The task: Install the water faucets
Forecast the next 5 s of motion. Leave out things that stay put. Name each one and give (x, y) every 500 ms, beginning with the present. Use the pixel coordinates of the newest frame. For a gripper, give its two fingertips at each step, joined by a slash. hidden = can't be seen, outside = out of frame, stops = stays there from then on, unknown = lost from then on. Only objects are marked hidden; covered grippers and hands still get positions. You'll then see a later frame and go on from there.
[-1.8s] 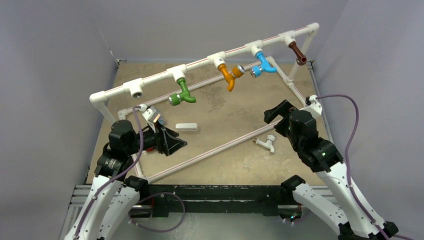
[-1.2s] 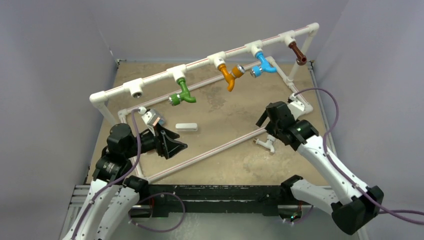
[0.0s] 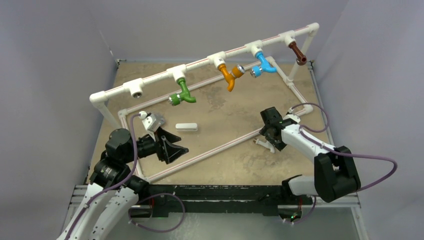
white faucet with chrome knob: (267, 143) (267, 143) (263, 144) (257, 143) (232, 141) (216, 150) (203, 156) (199, 157) (198, 157) (201, 158) (204, 154)
robot's left gripper: (182, 138)/(188, 148) (182, 138)/(188, 148) (182, 138)/(188, 149) (182, 139)/(189, 150) (187, 142)/(193, 150) (189, 154)/(194, 158) (189, 159)/(195, 160) (190, 160)/(194, 160) (191, 160)/(193, 160) (193, 161)/(195, 160) (198, 157)/(198, 158)
robot's right gripper: (267, 135)/(279, 145) (267, 137)/(277, 145) (267, 140)/(273, 144) (257, 139)/(264, 143) (230, 135)/(237, 137) (205, 151)/(212, 151) (196, 150)/(203, 151) (191, 150)/(198, 151) (192, 152)/(199, 152) (192, 148)/(211, 150) (215, 148)/(227, 144)

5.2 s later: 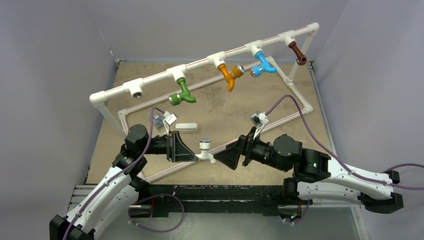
white faucet with chrome knob: (205, 152) (200, 156) (199, 156) (198, 156) (197, 156) (196, 155) (200, 154) (206, 144) (194, 135) (179, 128) (167, 114)
robot's left gripper: (198, 157)/(197, 158) (194, 160)/(193, 162) (193, 161)/(191, 164) (193, 161)/(191, 164) (193, 160)/(190, 163) (193, 159)/(191, 162) (194, 149)/(191, 156) (187, 109)/(189, 113) (157, 69)/(157, 69) (121, 57)/(121, 57) (122, 70)/(122, 70)
robot's right gripper: (214, 155)/(225, 147) (202, 167)/(209, 154) (197, 164)/(201, 153) (196, 163)/(199, 155) (196, 163)/(199, 156) (198, 161)/(199, 160) (201, 160)/(203, 158) (210, 150)/(212, 147) (197, 141)/(199, 138) (182, 135)/(184, 132) (169, 116)/(172, 114)

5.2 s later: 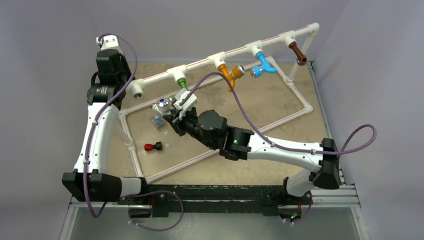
white faucet with chrome knob: (162, 109) (153, 105) (155, 98) (161, 93) (171, 96) (182, 104) (179, 110) (180, 110) (183, 104) (181, 105) (178, 103)
white pipe frame with coloured faucets: (205, 103) (206, 102) (207, 100) (212, 99) (222, 100) (234, 102) stops
small red and black knob: (153, 147) (153, 147) (153, 147) (153, 146) (158, 146) (167, 147) stops
robot's left gripper: (125, 70)/(125, 70) (129, 69)/(129, 68) (137, 64)/(137, 64) (152, 61)/(152, 61) (153, 69)/(153, 69) (137, 73)/(137, 73) (143, 72)/(144, 72) (147, 70)/(148, 70) (152, 67)/(152, 67) (162, 68)/(162, 68) (161, 67)/(162, 67)
robot's right gripper: (165, 113)/(168, 111) (158, 109)/(160, 107) (161, 102)/(164, 100) (169, 96)/(171, 93) (174, 101)/(177, 99) (189, 106)/(191, 104) (178, 124)/(180, 121) (184, 113)/(187, 110) (184, 110)/(187, 108) (181, 111)/(185, 109) (177, 108)/(181, 106)

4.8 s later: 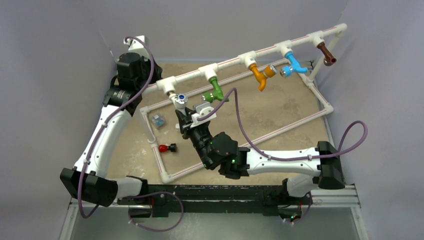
robot's right gripper: (178, 108)/(183, 107) (176, 108)/(180, 106) (174, 109)/(178, 107) (173, 109)/(177, 108) (173, 106)/(178, 105) (174, 106)/(178, 106) (174, 107)/(175, 109) (174, 108)/(175, 109) (172, 105)/(175, 109) stops

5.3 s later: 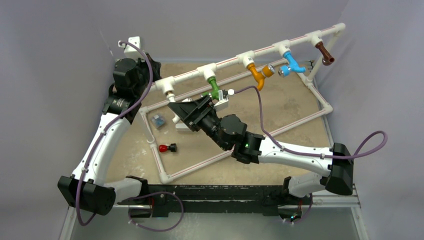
robot's right gripper: (171, 102)/(177, 110) (176, 101)/(184, 108) (179, 116)/(193, 116) (191, 114)/(205, 98) (196, 121)/(203, 96) (187, 133)/(186, 114) (185, 122)/(182, 113) (179, 118)/(175, 111) (177, 116)/(173, 109) (176, 110)/(175, 105) (174, 107)/(175, 103)

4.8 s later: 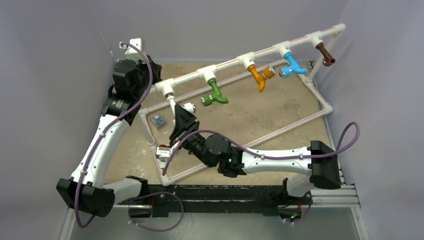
white faucet with chrome knob: (180, 110) (176, 111) (175, 112) (170, 113) stops
robot's right gripper: (175, 108)/(175, 105) (172, 107)/(176, 103) (170, 109)/(176, 106) (169, 105)/(172, 106) (170, 102)/(171, 107) (171, 102)/(174, 110) (184, 101)/(189, 106) (192, 116)/(205, 108) (184, 118)/(198, 92) (176, 132)/(175, 112) (171, 126)/(166, 117)

